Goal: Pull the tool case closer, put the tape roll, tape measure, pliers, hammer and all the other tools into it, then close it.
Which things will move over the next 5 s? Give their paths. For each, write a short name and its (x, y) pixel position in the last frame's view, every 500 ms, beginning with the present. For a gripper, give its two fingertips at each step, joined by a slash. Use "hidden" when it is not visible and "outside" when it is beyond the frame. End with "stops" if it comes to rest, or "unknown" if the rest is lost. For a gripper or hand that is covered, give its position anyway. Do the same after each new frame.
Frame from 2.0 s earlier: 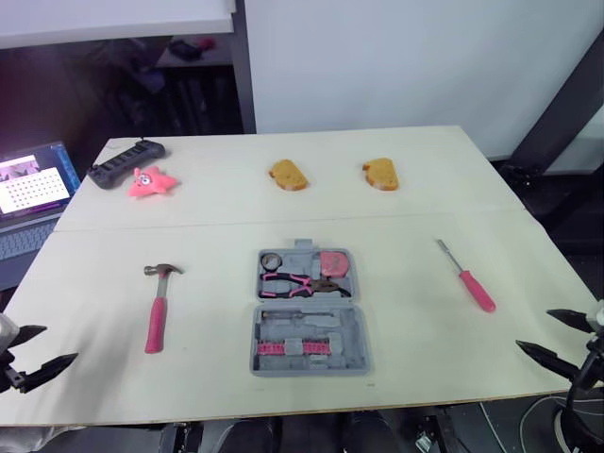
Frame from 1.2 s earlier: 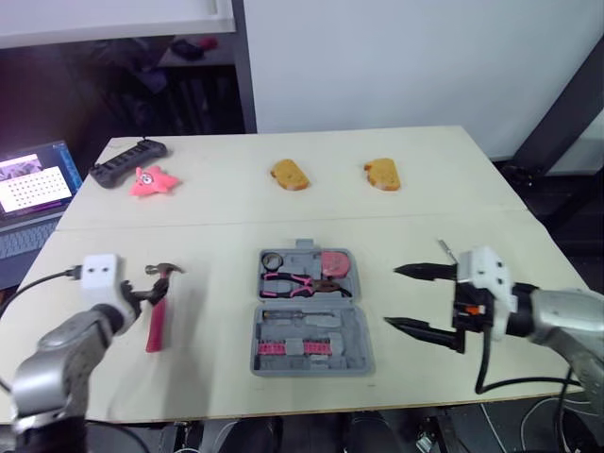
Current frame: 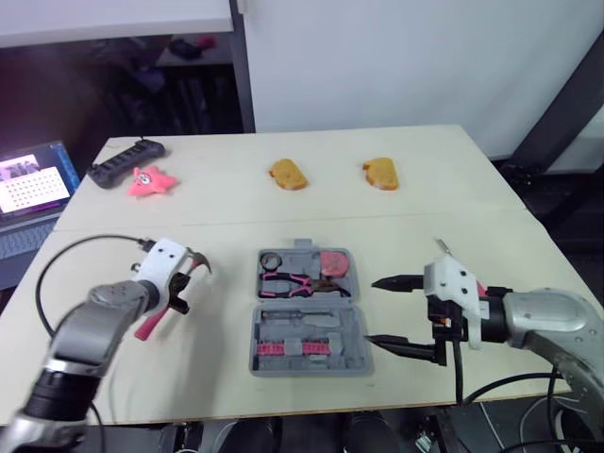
pink-handled hammer: (173, 293) (257, 327) (285, 327) (313, 326) stops
left gripper: (177, 280)/(186, 282) (279, 320)/(281, 327) (304, 321)/(305, 328) (329, 323)/(329, 329) (329, 327)/(329, 333) (327, 327)/(327, 333) (325, 319)/(324, 325) (324, 317)/(323, 322) (318, 319)/(317, 324) stops
right gripper: (371, 285)/(363, 337) (422, 295)/(405, 336) (415, 297)/(400, 340) (409, 298)/(394, 344) (408, 306)/(393, 351) (407, 302)/(391, 347) (406, 303)/(391, 348) (404, 301)/(388, 345) (401, 302)/(385, 346) stops

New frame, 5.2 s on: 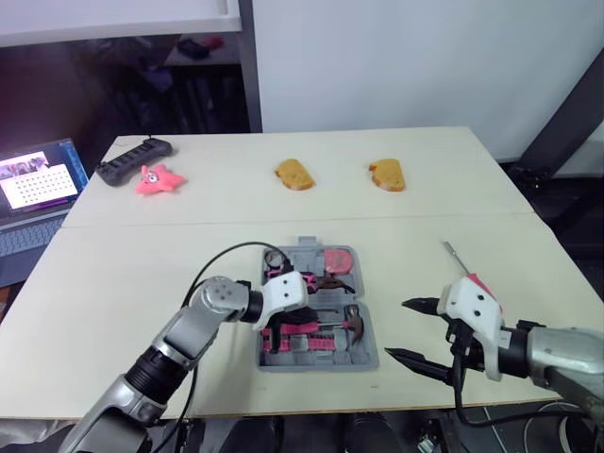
pink-handled screwdriver: (469, 279) (469, 279) (469, 279) (469, 279) (469, 279) (469, 279) (469, 279) (469, 279) (459, 274) (434, 285) (408, 314)
left gripper: (319, 314)/(318, 319) (312, 323)/(311, 327) (315, 324)/(314, 329) (312, 323)/(311, 327) (175, 299)/(179, 321) (131, 294)/(147, 328) (230, 286)/(243, 330) (281, 287)/(295, 337) (284, 288)/(298, 337) (270, 285)/(284, 332) (264, 284)/(276, 331)
right gripper: (401, 304)/(384, 348) (402, 303)/(384, 347) (405, 305)/(387, 348) (407, 305)/(390, 349) (487, 291)/(460, 326) (539, 310)/(509, 340) (505, 284)/(469, 297) (483, 273)/(453, 281) (462, 276)/(451, 279) (437, 290)/(426, 293) (424, 308)/(401, 313)

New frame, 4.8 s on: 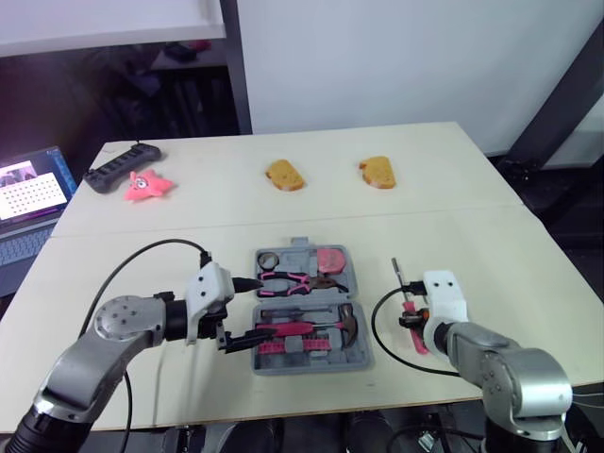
pink-handled screwdriver: (411, 310) (404, 318) (404, 318) (404, 318) (406, 315) (404, 311) (402, 308) (401, 310) (401, 310) (399, 308) (387, 305)
left gripper: (264, 284)/(277, 331) (262, 285)/(275, 330) (269, 288)/(281, 337) (255, 302)/(266, 354) (257, 298)/(267, 352) (261, 284)/(272, 337) (264, 274)/(276, 327) (260, 276)/(272, 327) (256, 273)/(267, 323) (255, 272)/(265, 322) (251, 277)/(262, 325)
right gripper: (415, 317)/(402, 321) (438, 294)/(399, 300) (402, 287)/(434, 316) (389, 313)/(422, 310) (399, 309)/(412, 309) (402, 302)/(402, 304) (403, 296)/(391, 301) (408, 298)/(383, 306) (412, 305)/(383, 312) (408, 308)/(384, 311) (391, 304)/(383, 309)

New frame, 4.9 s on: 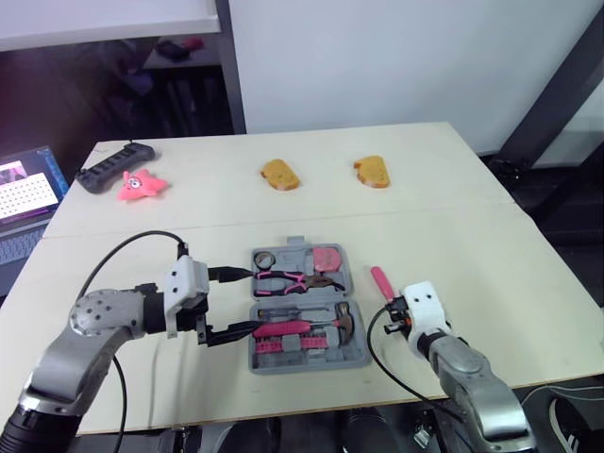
pink-handled screwdriver: (395, 306) (355, 304) (304, 351) (301, 356) stops
left gripper: (254, 274)/(265, 323) (239, 288)/(247, 336) (207, 326)/(209, 382) (207, 327)/(209, 388) (208, 325)/(210, 387) (208, 322)/(210, 382) (209, 324)/(210, 383) (207, 324)/(210, 383) (207, 325)/(209, 383) (218, 320)/(219, 362) (237, 311)/(237, 326)
right gripper: (400, 305)/(391, 310) (357, 302)/(353, 309) (311, 347)/(311, 354) (309, 352)/(308, 359) (308, 354)/(308, 361) (308, 354)/(308, 362) (310, 352)/(310, 366) (291, 351)/(291, 357) (294, 352)/(294, 358) (316, 335)/(316, 340) (350, 306)/(349, 311)

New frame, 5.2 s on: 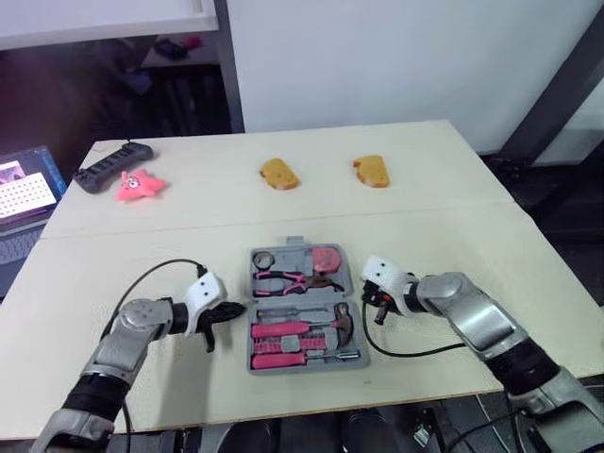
pink-handled hammer: (310, 328) (297, 339) (285, 362) (283, 370) (288, 363) stops
pink-handled screwdriver: (303, 359) (295, 372) (284, 400) (282, 410) (285, 401) stops
grey tool case: (308, 308) (300, 318) (289, 341) (286, 349) (289, 342) (291, 340) stops
left gripper: (244, 307)/(244, 311) (247, 311)/(247, 315) (239, 331)/(239, 335) (235, 339)/(235, 343) (240, 331)/(240, 335) (243, 328)/(243, 332) (240, 353)/(240, 359) (264, 373)/(264, 377) stops
right gripper: (363, 294)/(362, 299) (346, 301)/(346, 306) (334, 321)/(333, 326) (331, 329)/(330, 334) (334, 323)/(333, 328) (335, 321)/(334, 326) (365, 289)/(362, 293) (361, 276)/(338, 299) (332, 294)/(325, 290) (320, 286)/(312, 279) (312, 282)/(304, 276)

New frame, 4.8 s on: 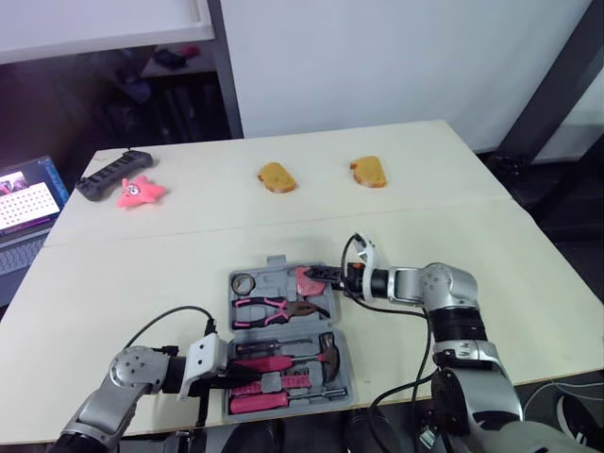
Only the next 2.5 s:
grey tool case: (287, 340) (285, 336) (283, 341) (286, 367) stops
left gripper: (261, 374)/(261, 378) (261, 372)/(261, 377) (230, 352)/(230, 356) (164, 363)/(164, 367) (167, 337)/(167, 341) (175, 329)/(175, 333)
right gripper: (313, 280)/(305, 273) (311, 285)/(303, 280) (313, 294)/(310, 303) (346, 340)/(356, 403) (412, 309)/(406, 361) (417, 311)/(413, 365)

